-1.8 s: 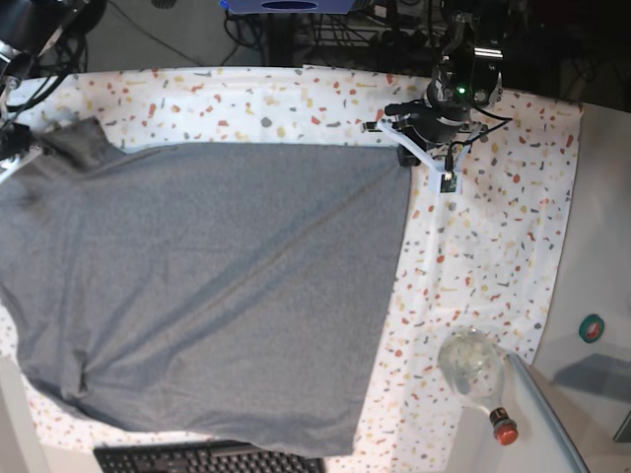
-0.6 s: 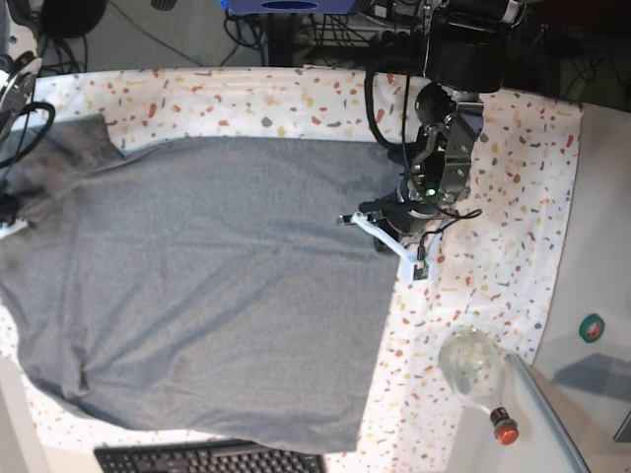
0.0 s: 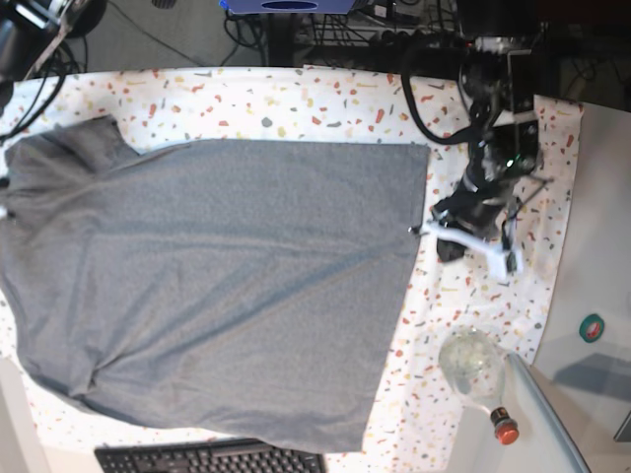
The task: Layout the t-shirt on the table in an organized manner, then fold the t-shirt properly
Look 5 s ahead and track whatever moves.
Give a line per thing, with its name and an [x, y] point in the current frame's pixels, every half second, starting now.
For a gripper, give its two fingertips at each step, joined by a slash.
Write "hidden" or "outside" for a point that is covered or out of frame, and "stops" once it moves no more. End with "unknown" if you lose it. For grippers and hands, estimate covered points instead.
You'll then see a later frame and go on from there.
grey t-shirt: [204, 279] [204, 279] [204, 279] [204, 279] [204, 278] [211, 280] [215, 298] [216, 313] stops
robot's left gripper: [447, 257]/[447, 257] [455, 163]/[429, 177] [415, 161]/[394, 169] [406, 161]/[405, 161] [408, 160]/[407, 160] [438, 161]/[437, 161] [415, 246]/[414, 246] [415, 279]/[414, 279] [421, 290]/[420, 290] [431, 296]/[413, 309] [442, 244]/[419, 258]
robot's right gripper: outside outside outside [28, 179]/[12, 158] [17, 160]/[12, 154] [18, 163]/[16, 162] [26, 248]/[25, 247] [31, 292]/[29, 291] [41, 308]/[39, 307] [45, 314]/[25, 300] outside

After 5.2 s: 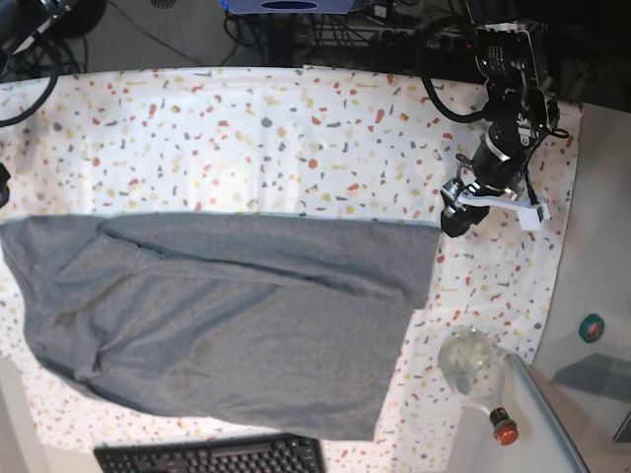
grey t-shirt: [217, 316] [218, 315] [219, 313] [218, 327] [195, 398] [170, 439] [181, 340] [193, 272] [206, 241] [218, 223] [221, 217]
robot's left gripper: [463, 218]/[445, 233] [425, 228]/[410, 245] [411, 236]/[410, 238] [432, 284]/[431, 285] [383, 471]/[382, 471] outside [412, 361]/[410, 362] [417, 210]/[415, 210] [444, 137]/[443, 138] [446, 137]/[444, 138] [525, 120]/[501, 137]
robot's right gripper: outside [21, 191]/[18, 164] [18, 249]/[18, 221] outside outside outside outside outside outside [1, 128]/[1, 127] outside

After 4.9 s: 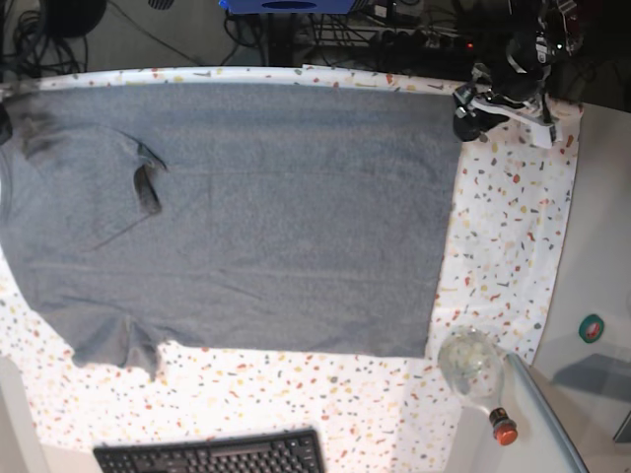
grey t-shirt: [221, 217] [221, 217] [221, 217] [221, 217] [232, 216] [233, 215] [234, 215] [234, 215] [233, 214] [235, 210] [237, 200]
robot's left gripper: [496, 121]/[470, 136] [558, 192]/[539, 205] [527, 201]/[527, 201] [530, 196]/[530, 196] [532, 205]/[532, 205] [533, 207]/[533, 207] [528, 189]/[527, 190] [519, 218]/[509, 224] [446, 284]/[429, 292] [435, 275]/[434, 275] [462, 222]/[461, 222]
robot's right gripper: outside outside [8, 262]/outside [15, 260]/[13, 259] [22, 202]/[20, 201] [25, 234]/[11, 217] [51, 277]/[26, 260] [40, 268]/[39, 268] [42, 276]/[41, 276] [41, 274]/[40, 274] [46, 266]/[45, 266]

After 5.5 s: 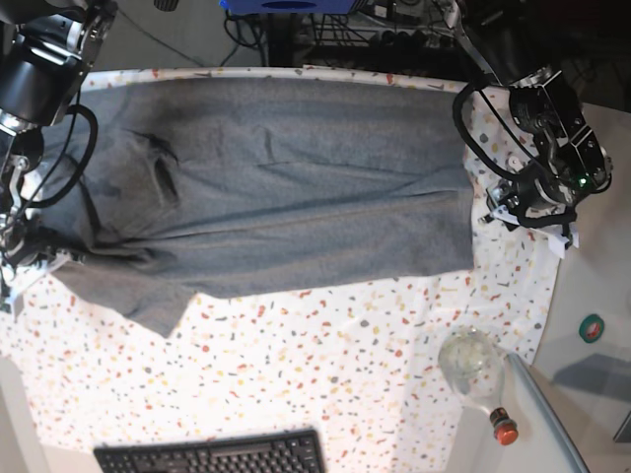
grey t-shirt: [239, 190] [239, 190] [239, 190] [239, 190] [237, 194] [234, 202] [230, 208] [228, 204] [226, 200] [226, 191] [223, 178]
robot's left gripper: [513, 201]/[494, 214] [491, 235]/[474, 249] [479, 254]/[479, 254] [499, 242]/[460, 267] [475, 260]/[450, 278] [465, 274]/[464, 275] [434, 357]/[433, 358] [434, 356]/[432, 357] [437, 315]/[436, 316] [481, 304]/[480, 304] [455, 234]/[454, 235]
robot's right gripper: [46, 270]/[45, 270] [46, 270]/[45, 270] [51, 264]/[50, 264] [51, 264]/[50, 263] [50, 265]/[49, 264] [53, 279]/[52, 279] [42, 326]/[42, 326] [21, 341]/[20, 340] [20, 310]/[19, 309] [10, 285]/[9, 285] [9, 252]/[9, 251]

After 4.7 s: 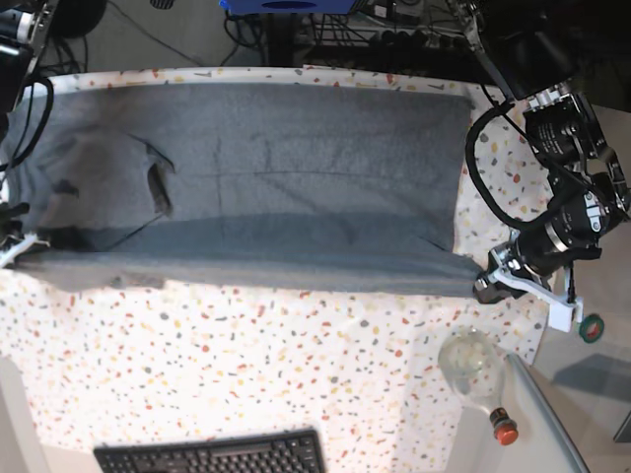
grey t-shirt: [227, 186] [220, 172] [220, 167] [220, 164] stops
robot's left gripper: [480, 291]/[479, 292] [453, 216]/[452, 217] [450, 181]/[449, 182] [453, 179]/[452, 180] [461, 177]/[459, 177] [461, 176]/[448, 179] [550, 168]/[528, 180] [565, 151]/[544, 164] [566, 154]/[544, 166] [560, 155]/[539, 167] [557, 162]/[535, 175]
robot's right gripper: [9, 269]/[8, 269] [2, 241]/[1, 241] outside [6, 195]/[5, 195] [12, 180]/[11, 180] [13, 183]/outside [48, 268]/[22, 260] [71, 258]/[52, 253] [47, 252]/[47, 252] [54, 181]/[53, 181] [70, 137]/[70, 137]

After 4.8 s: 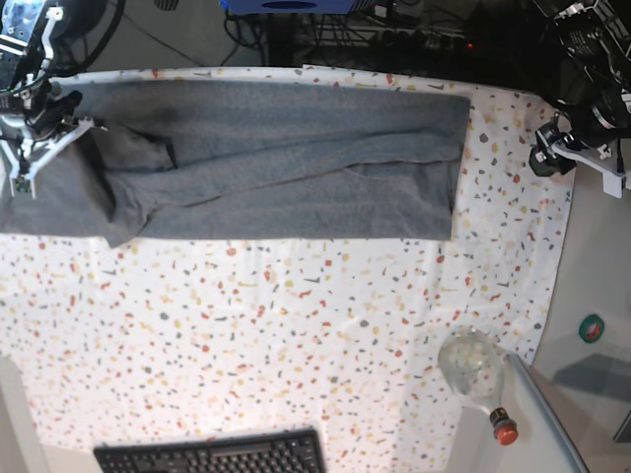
robot's left gripper: [558, 158]/[536, 170] [551, 164]/[529, 176] [474, 186]/[474, 186] [517, 172]/[491, 193] [467, 166]/[435, 181] [459, 174]/[458, 175] [478, 194]/[475, 195] [334, 175]/[331, 174] [290, 186]/[286, 185] [289, 186]/[286, 185] [300, 194]/[271, 186]
robot's right gripper: [58, 150]/[58, 150] [73, 132]/[68, 131] [56, 187]/[56, 186] [65, 180]/[65, 180] stops

